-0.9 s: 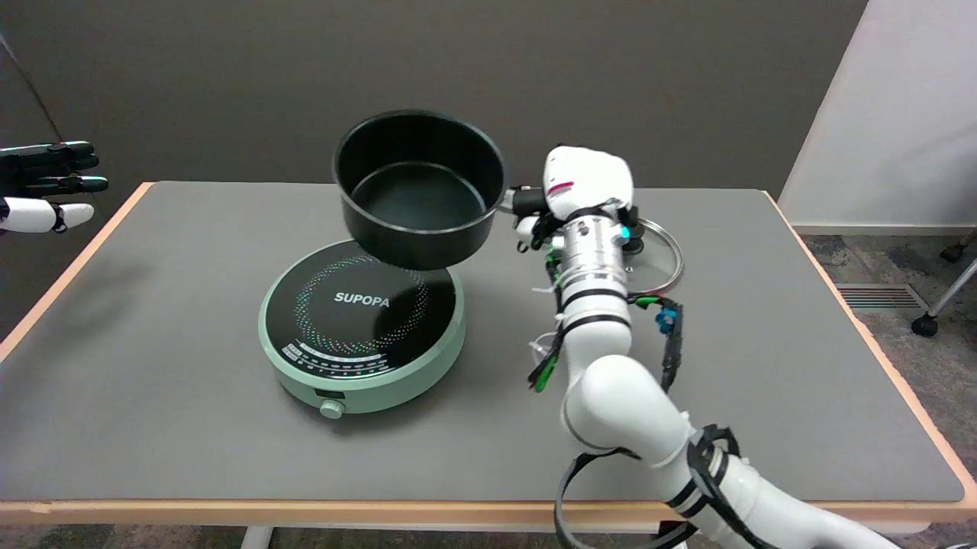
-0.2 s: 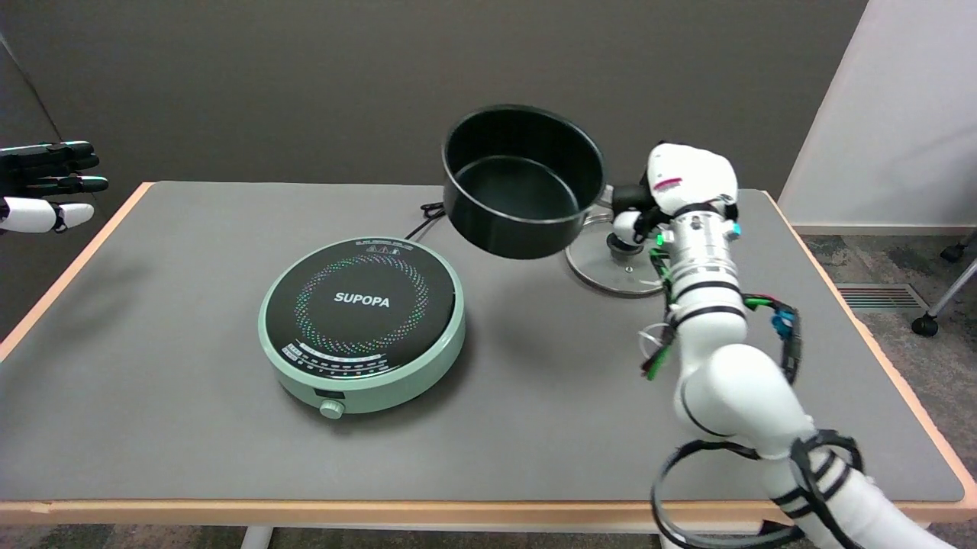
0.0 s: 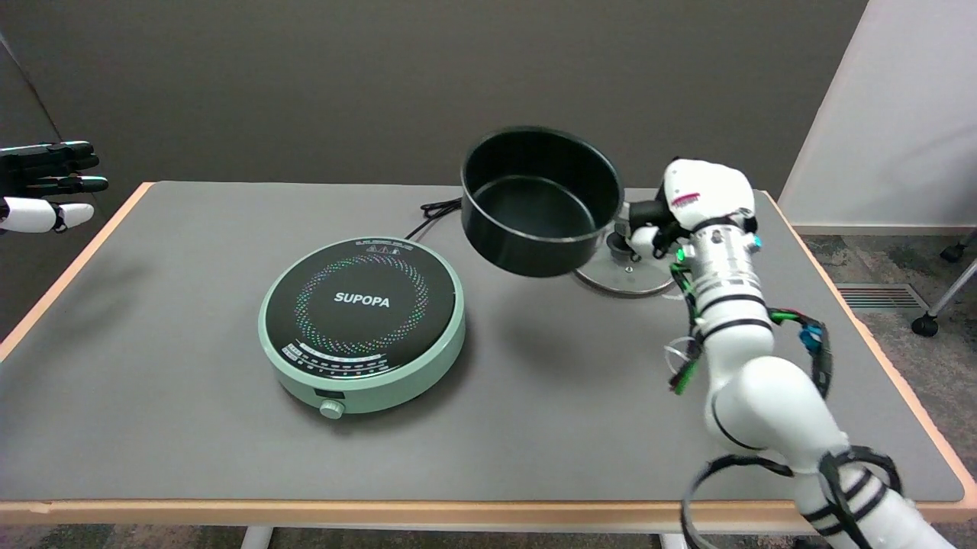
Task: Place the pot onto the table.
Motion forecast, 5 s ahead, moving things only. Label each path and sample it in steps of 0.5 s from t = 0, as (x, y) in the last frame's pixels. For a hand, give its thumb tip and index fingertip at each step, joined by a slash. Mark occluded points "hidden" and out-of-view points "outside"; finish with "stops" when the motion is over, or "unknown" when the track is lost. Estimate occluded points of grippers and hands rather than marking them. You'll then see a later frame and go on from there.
black pot: (551, 203) (598, 252) (627, 284) (616, 277) (605, 270) (594, 264) (589, 285) (607, 307) (632, 317) (642, 316) (641, 322)
right robot hand: (640, 233)/(659, 217) (688, 274)/(705, 259) (721, 302)/(736, 287) (704, 302)/(721, 288) (688, 303)/(706, 289) (672, 303)/(692, 290) (671, 334)/(693, 316) (687, 366)/(711, 348) (705, 380)/(733, 364) stops

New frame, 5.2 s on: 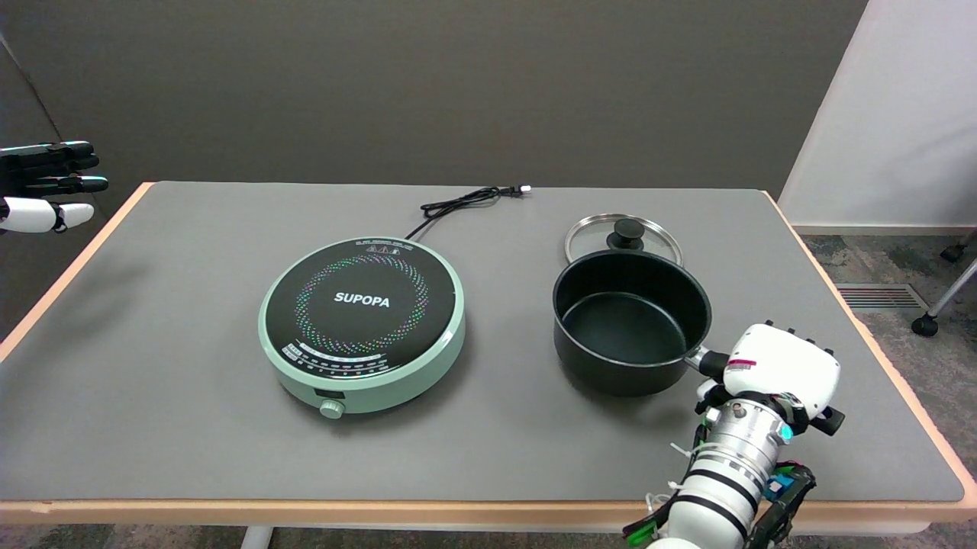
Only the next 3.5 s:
right robot hand: (707, 387)/(734, 372) (704, 395)/(731, 379) (702, 399)/(730, 380) (686, 404)/(741, 350) (672, 423)/(758, 319) (665, 412)/(770, 270) (657, 376)/(780, 203) (666, 280)/(834, 120)

